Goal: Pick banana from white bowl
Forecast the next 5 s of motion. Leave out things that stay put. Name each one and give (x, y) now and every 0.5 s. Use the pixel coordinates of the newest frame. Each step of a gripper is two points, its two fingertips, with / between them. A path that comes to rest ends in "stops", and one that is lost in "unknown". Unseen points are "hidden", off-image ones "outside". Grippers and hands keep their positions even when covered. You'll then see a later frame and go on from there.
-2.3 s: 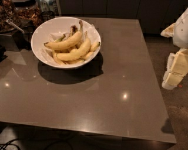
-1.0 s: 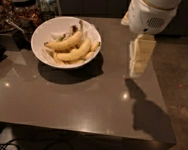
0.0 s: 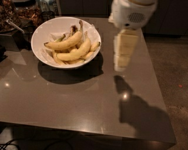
yellow banana: (78, 52) (78, 52) (78, 52) (78, 52) (78, 52) (78, 52) (78, 52) (77, 52) (77, 54) (77, 59) (77, 59)
robot gripper: (119, 69)/(110, 20) (94, 64)/(89, 18) (80, 60)/(78, 18) (75, 60)/(73, 21) (74, 61)/(72, 24) (73, 63)/(71, 28) (74, 64)/(71, 30) (74, 65)/(72, 39) (73, 61)/(73, 50) (72, 61)/(72, 54) (73, 61)/(73, 55)

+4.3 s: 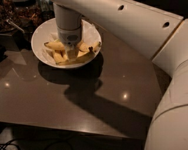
yellow banana: (78, 59) (77, 59) (77, 59) (77, 59) (78, 60) (78, 62) (78, 63) stops
robot gripper: (72, 61)/(72, 54) (72, 61)/(72, 55) (73, 61)/(73, 55) (73, 61)/(73, 54) (76, 65)/(74, 47) (76, 65)/(74, 43) (77, 65)/(75, 39) (77, 62)/(75, 38) (76, 52)/(76, 45) (76, 59)/(76, 50) (77, 63)/(76, 53)

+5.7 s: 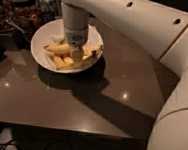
yellow banana: (79, 64) (79, 64) (79, 64) (79, 64) (79, 64) (79, 64) (79, 64) (79, 62) (80, 57) (82, 55) (85, 57)
robot gripper: (77, 67)/(77, 54) (77, 66)/(77, 54) (78, 65)/(77, 54) (78, 67)/(77, 52) (78, 68)/(77, 52) (78, 69)/(77, 54) (78, 69)/(77, 57) (78, 67)/(78, 57) (79, 62)/(79, 52) (80, 61)/(80, 51) (82, 63)/(82, 53)

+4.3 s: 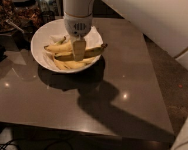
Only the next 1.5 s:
yellow banana: (81, 54) (84, 56) (87, 60) (88, 63)
robot gripper: (79, 60)/(79, 50) (81, 62)/(81, 52) (83, 66)/(83, 55) (85, 69)/(85, 58)

